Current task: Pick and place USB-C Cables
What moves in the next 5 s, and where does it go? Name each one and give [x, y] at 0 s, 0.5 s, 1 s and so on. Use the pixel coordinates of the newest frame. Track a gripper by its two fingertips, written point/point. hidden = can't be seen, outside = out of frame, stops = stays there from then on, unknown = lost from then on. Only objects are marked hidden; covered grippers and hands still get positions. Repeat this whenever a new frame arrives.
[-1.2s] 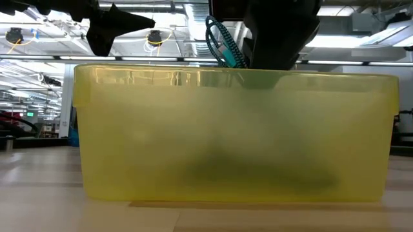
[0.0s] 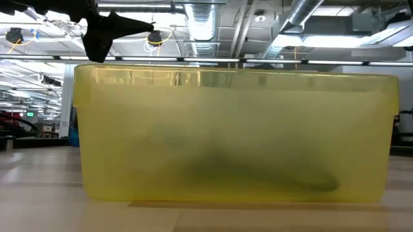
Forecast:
left gripper: [154, 27]/[101, 63] [129, 10]/[90, 47] [105, 14]/[94, 45] [84, 21]/[98, 47] [65, 10]/[88, 37] stops
right gripper: outside outside outside [320, 35]/[328, 40] [320, 57]/[334, 70] [321, 57]/[318, 67] stops

